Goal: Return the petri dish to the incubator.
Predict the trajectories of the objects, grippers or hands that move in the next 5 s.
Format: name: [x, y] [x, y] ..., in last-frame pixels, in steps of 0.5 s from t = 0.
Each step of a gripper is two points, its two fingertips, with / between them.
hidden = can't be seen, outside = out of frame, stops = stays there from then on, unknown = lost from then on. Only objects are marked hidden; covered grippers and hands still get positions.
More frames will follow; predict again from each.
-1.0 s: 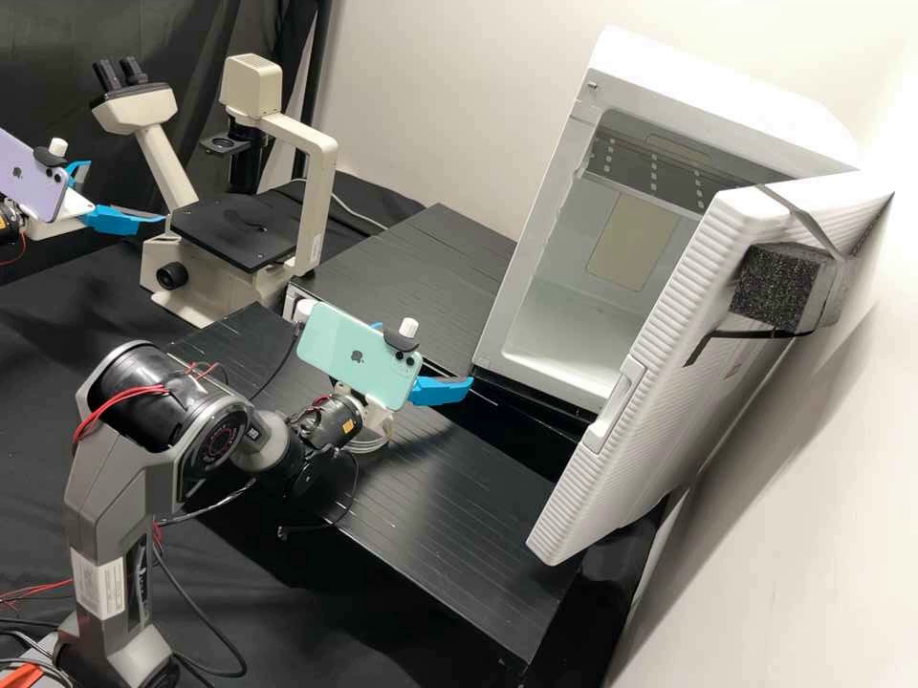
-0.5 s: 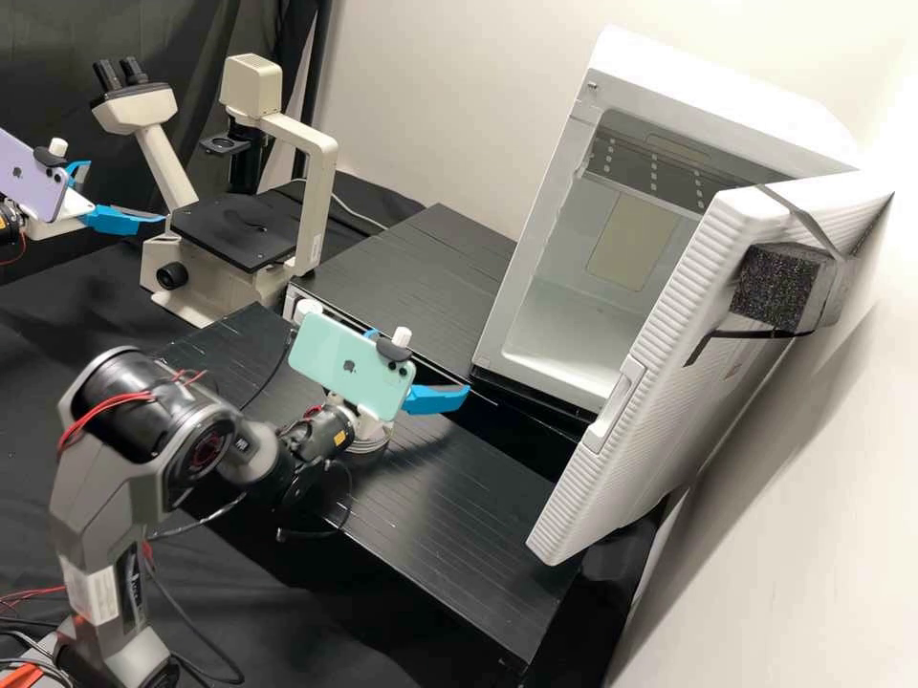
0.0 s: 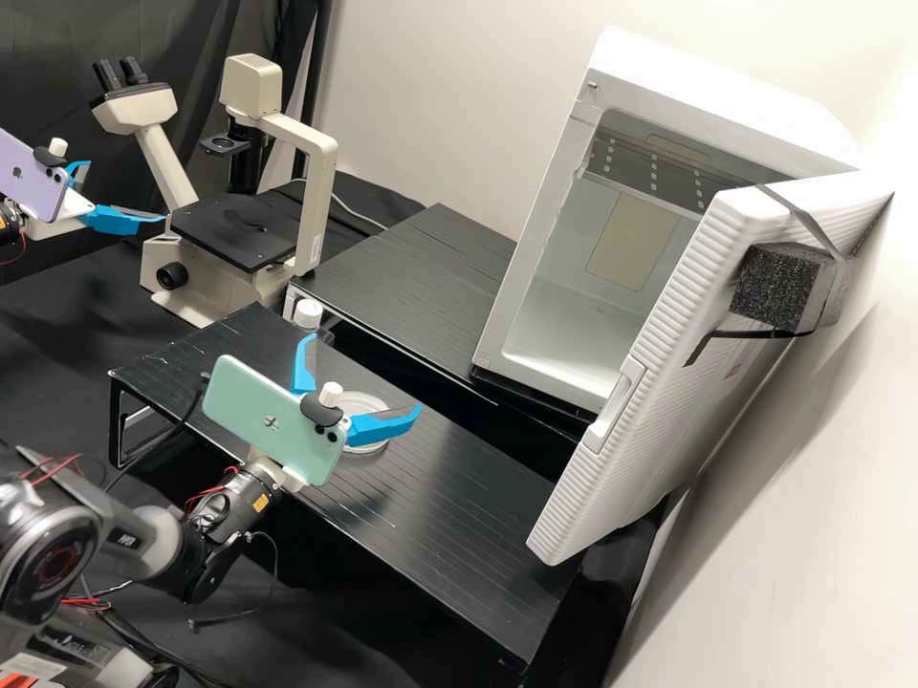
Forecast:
clear petri dish: [357, 421] [357, 421] [357, 421] [357, 421] [357, 421] [358, 421] [361, 422] [363, 425] [433, 437] [544, 378] [598, 348]
robot's right gripper: [408, 407]/[314, 345] [391, 458]/[294, 405] [380, 448]/[286, 394] [389, 449]/[296, 398] [389, 448]/[320, 408] [390, 450]/[322, 408] [390, 450]/[322, 408] [395, 448]/[327, 406] [469, 466]/[408, 409] [577, 406]/[514, 350] [635, 376]/[573, 323]

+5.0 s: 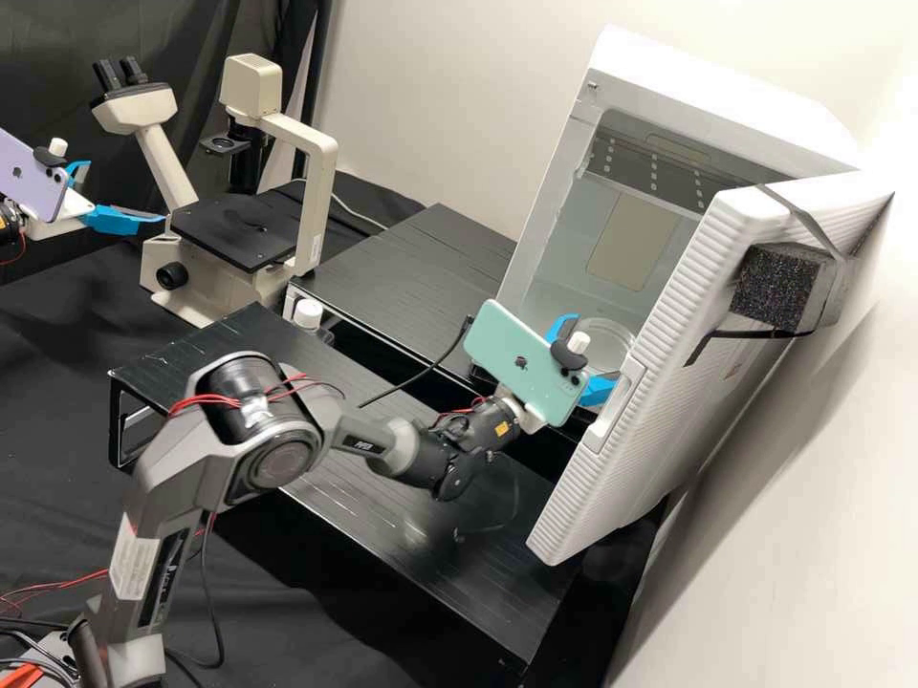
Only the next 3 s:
robot's right gripper: [635, 376]/[573, 323] [634, 369]/[575, 323] [640, 369]/[583, 326] [636, 361]/[580, 320] [644, 372]/[570, 318] [630, 376]/[556, 319] [623, 396]/[546, 324]

